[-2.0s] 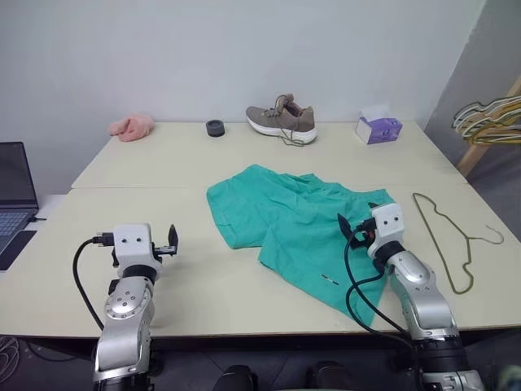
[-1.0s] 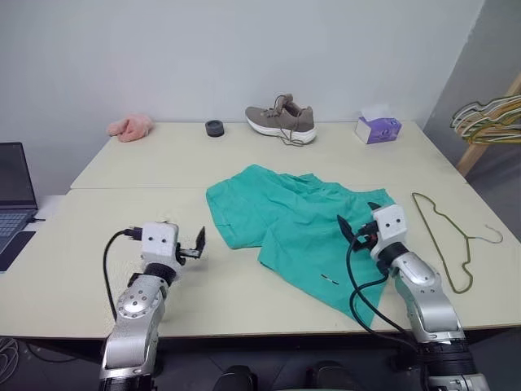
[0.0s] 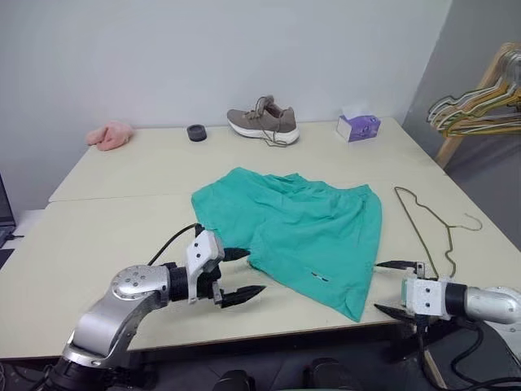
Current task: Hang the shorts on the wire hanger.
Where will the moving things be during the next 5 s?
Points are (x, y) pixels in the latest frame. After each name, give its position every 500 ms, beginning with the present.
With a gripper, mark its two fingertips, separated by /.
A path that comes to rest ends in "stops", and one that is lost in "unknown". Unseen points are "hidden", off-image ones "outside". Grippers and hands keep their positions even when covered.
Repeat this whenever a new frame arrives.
teal shorts: (295, 233) (289, 231) (270, 221) (262, 224) (257, 229) (255, 231) (257, 225) (258, 236) (264, 262) (267, 275) (264, 278)
left gripper: (250, 253)/(266, 287) (223, 245)/(239, 278) (189, 231)/(207, 260) (193, 248)/(208, 279) (204, 270)/(216, 304) (211, 279)/(218, 303) (206, 277)/(207, 280) (195, 294)/(197, 298) (187, 325)/(188, 336) (200, 315)/(202, 350) (238, 239)/(249, 274)
right gripper: (374, 305)/(375, 265) (338, 296)/(335, 269) (266, 268)/(265, 263) (271, 265)/(270, 250) (298, 267)/(298, 238) (325, 256)/(323, 225) (330, 238)/(328, 229) (344, 265)/(342, 261) (354, 310)/(350, 303) (361, 306)/(355, 290) (392, 230)/(422, 218)

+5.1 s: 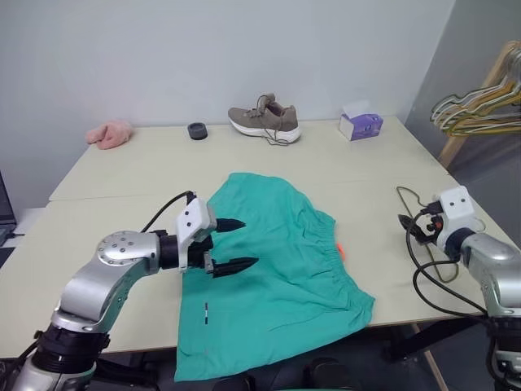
teal shorts: (264, 279) (258, 280) (255, 282) (253, 283) (250, 283) stops
olive green wire hanger: (436, 231) (424, 226) (421, 225) (375, 214) (298, 215) (274, 223) (274, 228) (274, 232) (276, 239) (288, 237) (328, 232)
left gripper: (246, 224)/(259, 259) (260, 222)/(272, 258) (252, 214)/(266, 249) (223, 197)/(240, 223) (207, 207)/(222, 228) (222, 243)/(230, 265) (225, 250)/(230, 264) (228, 257)/(231, 263) (229, 260)/(232, 265) (226, 245)/(231, 254) (218, 219)/(229, 238)
right gripper: (398, 214)/(436, 204) (423, 248)/(446, 244) (419, 256)/(426, 252) (390, 243)/(392, 238) (343, 221)/(341, 217) (320, 219)/(319, 215) (324, 235)/(324, 214) (329, 250)/(328, 214) (320, 264)/(320, 241) (325, 263)/(327, 258) (357, 273)/(358, 269)

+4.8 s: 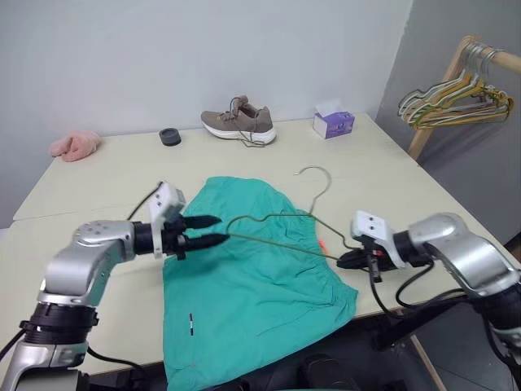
teal shorts: (248, 283) (246, 284) (244, 285) (243, 285) (243, 285) (243, 285) (243, 285) (241, 285) stops
olive green wire hanger: (304, 229) (364, 237) (372, 239) (368, 243) (373, 242) (374, 247) (372, 250) (353, 245) (334, 240) (318, 241) (311, 226)
left gripper: (221, 220)/(230, 236) (213, 217)/(226, 241) (217, 222)/(229, 250) (218, 224)/(230, 252) (214, 223)/(228, 250) (212, 224)/(226, 252) (212, 226)/(225, 254) (206, 223)/(221, 249) (201, 219)/(218, 244) (195, 217)/(214, 239) (196, 211)/(217, 233)
right gripper: (336, 265)/(338, 261) (387, 284)/(389, 281) (394, 291)/(396, 287) (391, 294)/(393, 291) (393, 295)/(395, 292) (395, 301)/(397, 298) (396, 305)/(397, 301) (382, 295)/(383, 292) (368, 285)/(369, 282) (360, 277)/(361, 273) (344, 266)/(346, 262)

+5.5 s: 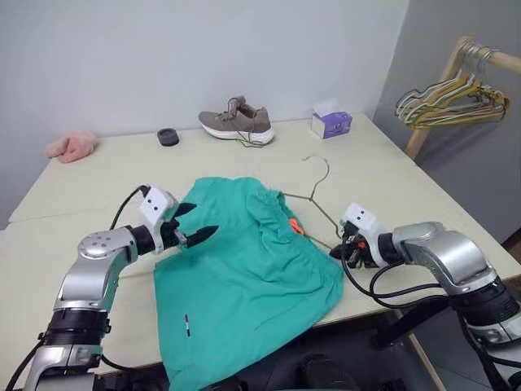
teal shorts: (240, 279) (234, 282) (230, 286) (229, 287) (229, 288) (227, 288) (222, 288) (235, 285) (247, 288) (250, 289) (252, 290)
olive green wire hanger: (303, 212) (279, 217) (259, 225) (254, 223) (256, 218) (257, 210) (255, 203) (253, 191) (251, 203) (252, 210) (254, 214)
left gripper: (197, 205)/(219, 226) (205, 195)/(220, 224) (217, 210)/(227, 241) (221, 235)/(224, 240) (226, 246)/(228, 249) (228, 241)/(231, 244) (229, 235)/(231, 238) (229, 235)/(231, 238) (221, 249)/(223, 252) (218, 253)/(221, 256) (217, 253)/(220, 256)
right gripper: (329, 254)/(331, 251) (322, 239)/(323, 235) (308, 235)/(309, 231) (312, 236)/(314, 227) (355, 250)/(359, 218) (326, 289)/(337, 263) (300, 290)/(306, 283) (317, 259)/(320, 256) (329, 243)/(331, 239) (332, 242)/(334, 239) (334, 245)/(336, 241)

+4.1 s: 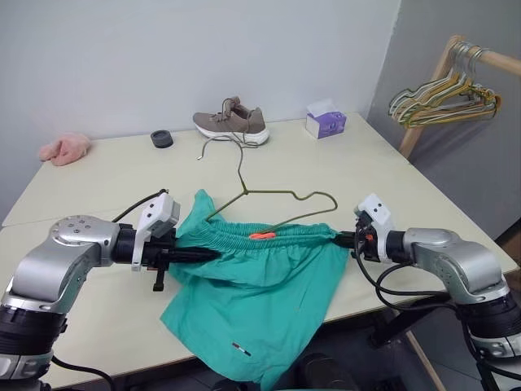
teal shorts: (249, 288) (250, 289) (252, 290) (253, 291) (254, 292) (256, 289) (257, 287) (269, 284) (270, 282) (271, 280) (271, 277)
olive green wire hanger: (251, 206) (252, 211) (254, 215) (251, 224) (249, 233) (252, 237) (254, 240) (264, 240) (270, 236) (277, 229) (284, 222)
left gripper: (219, 253)/(221, 256) (218, 253)/(220, 256) (217, 253)/(219, 256) (212, 255)/(214, 259) (208, 260)/(211, 264) (210, 262)/(212, 265) (212, 263)/(214, 266) (222, 262)/(224, 265) (217, 250)/(221, 256) (206, 231)/(214, 242) (195, 212)/(207, 228)
right gripper: (331, 240)/(333, 237) (332, 243)/(335, 239) (334, 245)/(336, 242) (335, 246)/(337, 243) (331, 245)/(334, 241) (322, 241)/(325, 236) (313, 236)/(316, 231) (319, 256)/(323, 229) (325, 262)/(329, 237) (324, 259)/(327, 244) (323, 256)/(325, 251)

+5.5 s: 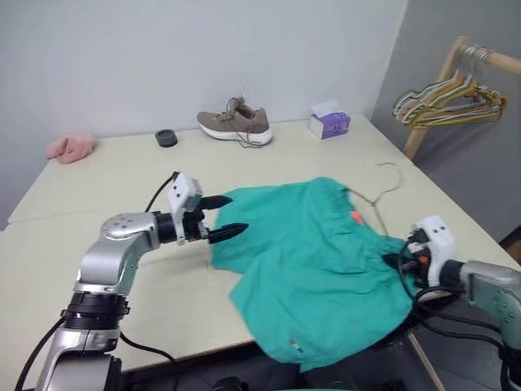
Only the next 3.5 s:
teal shorts: (314, 270) (455, 266) (512, 229) (516, 249) (506, 255) (517, 265) (502, 264) (495, 269)
left gripper: (233, 200)/(249, 225) (296, 187)/(309, 218) (374, 162)/(393, 202) (397, 156)/(418, 200) (407, 153)/(429, 198) (404, 152)/(426, 196) (364, 150)/(388, 186) (324, 143)/(352, 170)
right gripper: (381, 258)/(383, 255) outside outside outside outside outside outside (424, 93)/(475, 63)

